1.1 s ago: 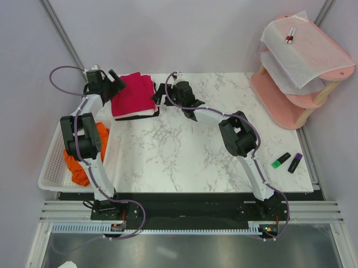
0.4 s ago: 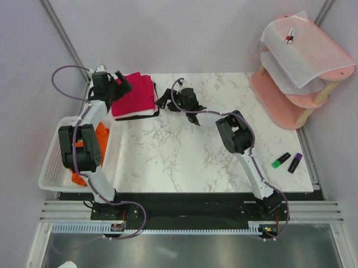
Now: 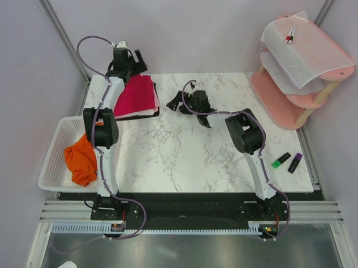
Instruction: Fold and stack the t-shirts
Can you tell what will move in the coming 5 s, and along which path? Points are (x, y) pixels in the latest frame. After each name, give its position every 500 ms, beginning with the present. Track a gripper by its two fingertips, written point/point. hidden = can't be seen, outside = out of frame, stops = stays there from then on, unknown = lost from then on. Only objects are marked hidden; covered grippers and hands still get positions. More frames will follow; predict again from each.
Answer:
robot's left gripper: (131, 72)/(145, 66) (133, 79)/(147, 75) (136, 80)/(143, 79) (138, 80)/(138, 80) (147, 75)/(147, 75) (139, 79)/(155, 78) (126, 74)/(126, 74) (146, 87)/(146, 87) (146, 76)/(146, 76) (171, 87)/(171, 87) (159, 104)/(159, 104)
robot's right gripper: (168, 105)/(179, 107) (175, 104)/(186, 106) (177, 104)/(187, 106) (178, 104)/(188, 107) (179, 104)/(188, 107) (180, 104)/(189, 107) (180, 105)/(190, 108) (180, 105)/(190, 108) (181, 105)/(190, 108) (189, 107)/(200, 110) (192, 107)/(203, 110)

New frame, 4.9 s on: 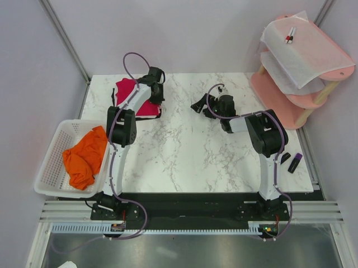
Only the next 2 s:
stack of folded t-shirts with red top: (137, 99) (125, 97) (107, 97) (105, 97) (103, 97)
robot's left gripper: (160, 104)/(160, 104) (149, 103)/(149, 103) (129, 102)/(129, 102) (131, 97)/(143, 94) (143, 119)/(160, 118)
robot's right gripper: (192, 107)/(203, 110) (192, 107)/(203, 110) (192, 107)/(202, 111) (194, 108)/(206, 111) (207, 107)/(223, 108)

